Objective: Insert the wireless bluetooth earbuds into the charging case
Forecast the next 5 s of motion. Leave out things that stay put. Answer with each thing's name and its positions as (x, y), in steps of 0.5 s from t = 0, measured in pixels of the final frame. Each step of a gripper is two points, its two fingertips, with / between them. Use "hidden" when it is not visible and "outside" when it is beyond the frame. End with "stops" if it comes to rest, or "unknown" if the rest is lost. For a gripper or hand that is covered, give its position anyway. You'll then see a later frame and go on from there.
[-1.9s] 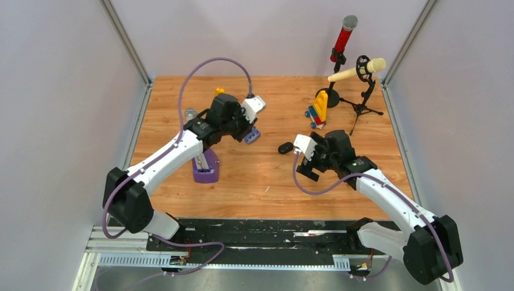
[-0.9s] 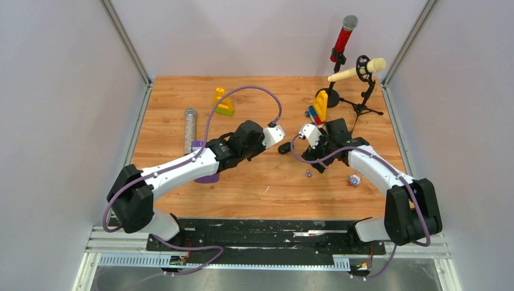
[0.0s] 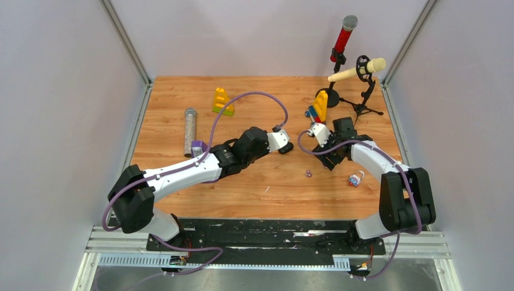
robot's right gripper: (325, 164)/(334, 153) (328, 159)/(332, 149) (316, 163)/(320, 154) (319, 166)/(324, 159) (314, 161)/(321, 157) (315, 163)/(322, 161) (322, 166)/(329, 165) (321, 162)/(328, 161) (320, 162)/(327, 162) (317, 161)/(324, 160) (316, 162)/(322, 160)

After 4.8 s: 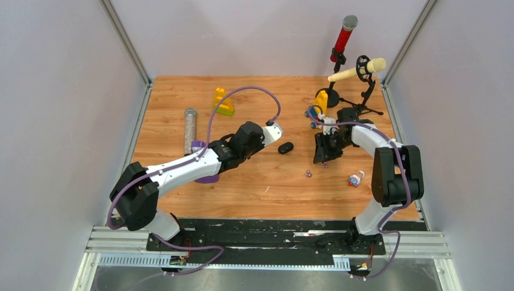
robot's right gripper: (315, 162)/(321, 161) (317, 164)/(324, 163) (320, 163)/(326, 162) (326, 164)/(331, 162) (335, 146)/(338, 143) (327, 154)/(330, 149) (330, 160)/(332, 155) (330, 164)/(333, 159) (331, 164)/(333, 161) stops

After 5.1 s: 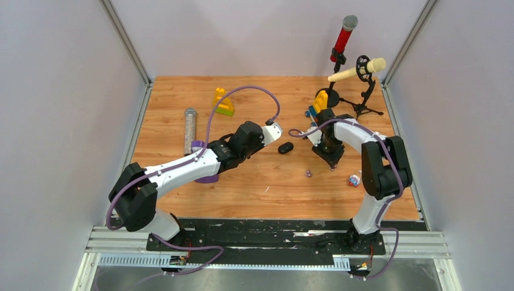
purple earbud: (333, 167) (333, 168) hidden (295, 116) (289, 118) hidden hidden hidden hidden hidden hidden
robot's left gripper: (250, 138)/(252, 141) (250, 139)/(252, 141) (255, 130)/(257, 133) (266, 132)/(269, 134) stops
robot's right gripper: (333, 166)/(335, 163) (333, 166)/(335, 164) (325, 140)/(328, 137) (298, 113)/(300, 111) (291, 115)/(293, 112) (276, 127)/(278, 124) (273, 129)/(275, 126) stops

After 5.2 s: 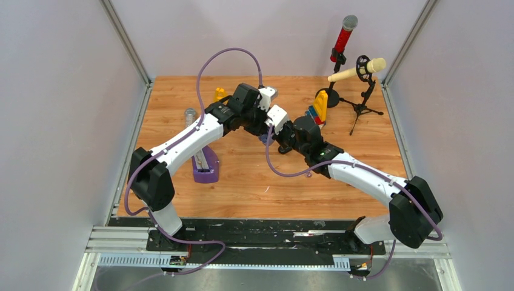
purple charging case: (267, 137) (266, 137) (265, 137) (264, 134) (263, 135) (266, 134) (265, 133) (262, 132) (259, 131) (256, 130) (253, 129)
robot's left gripper: (265, 130)/(267, 132) (264, 131)/(267, 132) (263, 130)/(266, 132) (261, 129)/(264, 130) (260, 127)/(262, 128) (262, 126)/(264, 127) (261, 125)/(263, 126) (251, 125)/(254, 127) (242, 122)/(244, 123) (238, 118)/(241, 120) (236, 119)/(239, 121)
robot's right gripper: (271, 130)/(273, 127) (271, 132)/(274, 128) (269, 134)/(276, 125) (274, 133)/(283, 122) (267, 131)/(279, 120) (271, 127)/(282, 121) (273, 129)/(282, 123) (303, 148)/(313, 137) (301, 172)/(307, 163) (296, 179)/(302, 172) (302, 180)/(307, 174)

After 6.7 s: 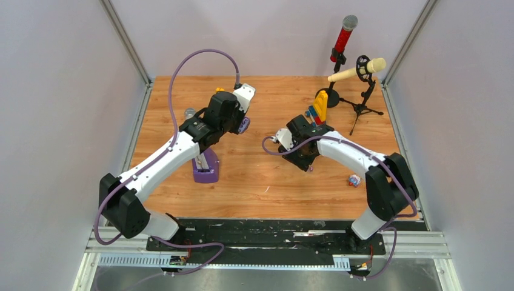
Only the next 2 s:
robot's right gripper: (302, 168)/(307, 159) (313, 163)/(318, 158) (316, 174)/(320, 159) (313, 177)/(312, 164) (311, 176)/(310, 166)

